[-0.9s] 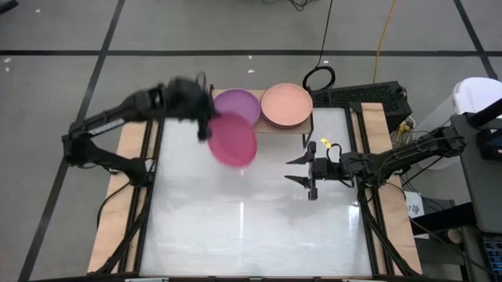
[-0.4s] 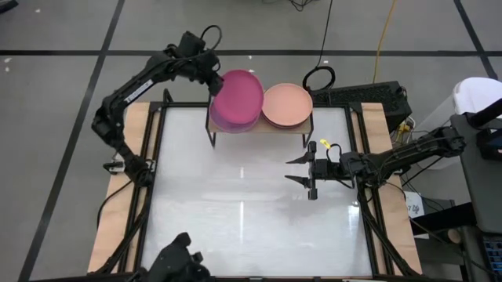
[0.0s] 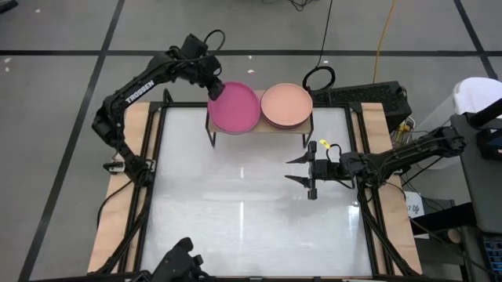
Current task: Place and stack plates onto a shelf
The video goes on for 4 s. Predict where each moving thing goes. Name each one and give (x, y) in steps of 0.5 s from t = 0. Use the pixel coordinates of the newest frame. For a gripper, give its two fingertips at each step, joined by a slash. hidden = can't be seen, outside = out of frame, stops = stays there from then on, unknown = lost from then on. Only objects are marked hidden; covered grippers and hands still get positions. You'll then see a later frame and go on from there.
robot's left gripper: (222, 83)/(224, 87) (215, 80)/(219, 87) (198, 105)/(198, 106) (183, 135)/(183, 135) (190, 151)/(190, 151) (195, 156)/(195, 156) stops
robot's right gripper: (285, 175)/(285, 163) (289, 172)/(290, 160) (319, 157)/(319, 156) (324, 158)/(324, 158) (319, 164)/(319, 164) (317, 168)/(317, 168) stops

